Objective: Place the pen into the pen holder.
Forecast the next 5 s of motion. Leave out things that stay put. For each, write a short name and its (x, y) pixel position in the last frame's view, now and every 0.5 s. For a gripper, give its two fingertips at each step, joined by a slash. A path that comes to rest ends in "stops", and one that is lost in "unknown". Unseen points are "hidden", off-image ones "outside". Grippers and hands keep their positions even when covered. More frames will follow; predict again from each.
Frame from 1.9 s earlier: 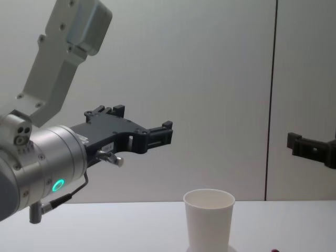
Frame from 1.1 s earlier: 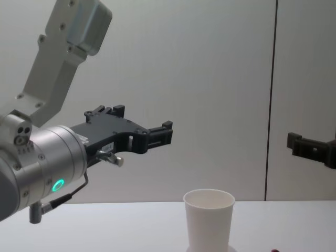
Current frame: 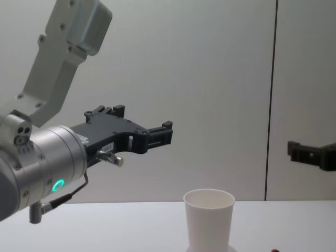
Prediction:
black marker with red ends: (275, 251) hidden hidden hidden (275, 251) (275, 251) (275, 251) (276, 248) (281, 228) (286, 208) (276, 169)
right gripper: (292, 148)/(335, 148) (283, 180)/(321, 179) (274, 213)/(306, 210) (265, 246)/(291, 241) (268, 251)/(293, 251) outside outside outside outside (279, 198)/(288, 196) (269, 163)/(279, 161)

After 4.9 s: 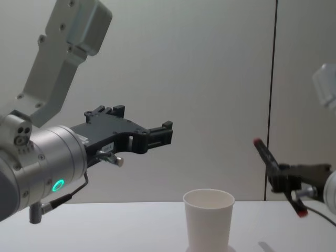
black marker with red ends: (280, 177) (259, 135) (229, 123) (219, 138) (208, 152) (198, 169) (195, 196) (193, 208) stops
right gripper: (272, 171)/(282, 169) (253, 130)/(263, 128) (224, 120)/(234, 117) (213, 133)/(223, 130) (202, 147)/(211, 144) (191, 159)/(203, 155) (180, 167)/(206, 157) (180, 162)/(214, 150) (189, 147)/(228, 137) (218, 128)/(261, 122) (253, 130)/(300, 127)

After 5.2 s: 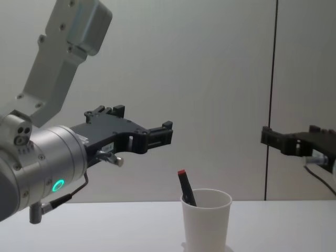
left gripper: (120, 109)/(168, 126) (120, 109)/(168, 126) (115, 134)/(163, 147) (110, 159)/(157, 169) (102, 190)/(150, 197) (92, 224)/(140, 231) (85, 246)/(133, 251) outside outside outside outside
right gripper: (266, 133)/(313, 131) (278, 138)/(327, 136) (280, 138)/(329, 137) (283, 139)/(331, 138) stops

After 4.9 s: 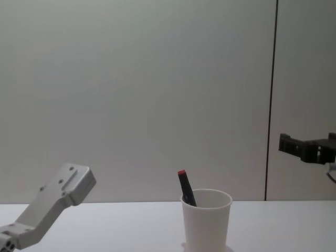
black and clear ballpoint pen: hidden hidden hidden (98, 245) (97, 210) (102, 162) (130, 116) (171, 88) (196, 80) (202, 79) (207, 77)
left gripper: outside outside outside outside (79, 215)/(89, 217) (86, 175)/(95, 177) (112, 130)/(122, 133) (150, 104)/(159, 110) (173, 97)/(182, 103) (178, 95)/(187, 102) (182, 94)/(192, 101)
right gripper: (284, 140)/(332, 138) (284, 140)/(332, 138) (284, 140)/(332, 138) (284, 140)/(332, 138) (284, 140)/(332, 138) (284, 140)/(332, 138) (284, 140)/(332, 138) (284, 140)/(332, 138) (284, 140)/(332, 138) (278, 130)/(326, 129) (272, 120)/(319, 119)

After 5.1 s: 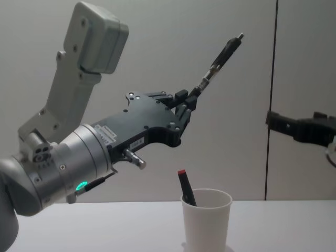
left gripper: (183, 94)/(193, 100) (184, 94)/(193, 100) (184, 94)/(193, 100) (184, 94)/(193, 100) (184, 94)/(193, 100) (184, 94)/(193, 100) (184, 94)/(193, 100) (183, 93)/(194, 101) (181, 91)/(198, 102) (180, 90)/(201, 103) (173, 86)/(209, 108)
right gripper: (270, 118)/(318, 118) (264, 89)/(306, 97) (259, 64)/(293, 82) (245, 52)/(276, 77) (232, 40)/(259, 72) (226, 42)/(251, 69) (221, 43)/(243, 65) (219, 43)/(237, 61) (222, 43)/(234, 56) (224, 43)/(232, 50) (224, 41)/(230, 48)

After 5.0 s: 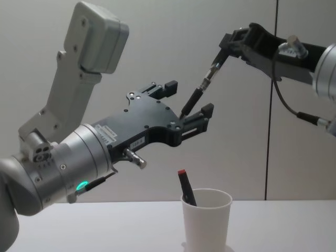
black and clear ballpoint pen: (210, 75) (213, 76) (228, 89) (237, 117) (236, 132) (203, 216) (204, 221) stops
right gripper: (224, 41)/(230, 48) (226, 42)/(233, 48) (236, 56)/(243, 59) (238, 86)/(245, 87) (236, 103)/(244, 103) (226, 104)/(255, 108) (219, 102)/(261, 108) (217, 100)/(263, 108) stops

